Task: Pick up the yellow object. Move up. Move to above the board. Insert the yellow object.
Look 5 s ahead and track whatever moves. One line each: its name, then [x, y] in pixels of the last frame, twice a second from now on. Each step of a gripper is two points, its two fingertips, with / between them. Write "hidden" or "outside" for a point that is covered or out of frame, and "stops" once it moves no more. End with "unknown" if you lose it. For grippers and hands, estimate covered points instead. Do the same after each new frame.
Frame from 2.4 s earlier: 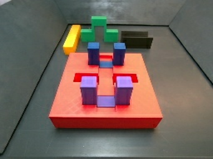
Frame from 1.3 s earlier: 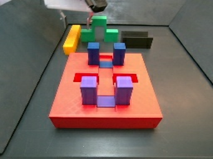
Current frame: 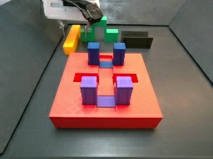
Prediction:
gripper: [85, 36]/[65, 35] [85, 37]/[65, 36] [87, 29]/[67, 28] [86, 33]/[66, 32] [81, 37]/[61, 35] [81, 36]/[62, 35] [81, 39]/[62, 38] [82, 42]/[62, 41] [76, 42]/[68, 42] [77, 42]/[68, 41] [76, 40]/[67, 40]

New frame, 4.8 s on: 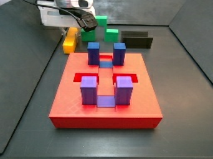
yellow bar: [71, 39] [72, 37] [72, 28] hidden hidden hidden hidden hidden hidden [99, 20] [107, 40]
gripper: [76, 41]/[67, 41] [77, 39]/[68, 39] [76, 30]/[67, 30] outside outside outside outside outside outside [108, 24]/[90, 22] [112, 51]/[94, 49]

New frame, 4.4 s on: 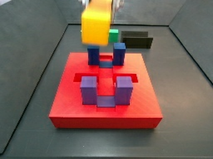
yellow bar: [98, 16] [106, 36] [114, 55] [118, 57] [110, 62] [107, 63] [106, 63] [104, 64] [111, 63] [108, 72] [107, 78]
gripper: [109, 20]/[90, 17] [110, 46]/[92, 44] [122, 59]/[105, 58] [122, 58]/[106, 57] [115, 62]/[98, 62] [112, 62]/[95, 61] [111, 61]/[95, 60] [111, 62]/[95, 61] [117, 62]/[100, 61] [113, 71]/[98, 70] [112, 77]/[97, 76]

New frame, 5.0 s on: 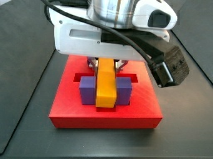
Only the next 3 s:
yellow bar: [107, 78] [106, 80] [106, 81] [106, 82] [106, 82] [107, 83] [108, 83]
gripper: [112, 77]/[97, 76] [112, 81]/[97, 80] [112, 81]/[97, 80] [112, 82]/[97, 80] [112, 82]/[97, 80] [113, 82]/[99, 81] [113, 82]/[99, 81]

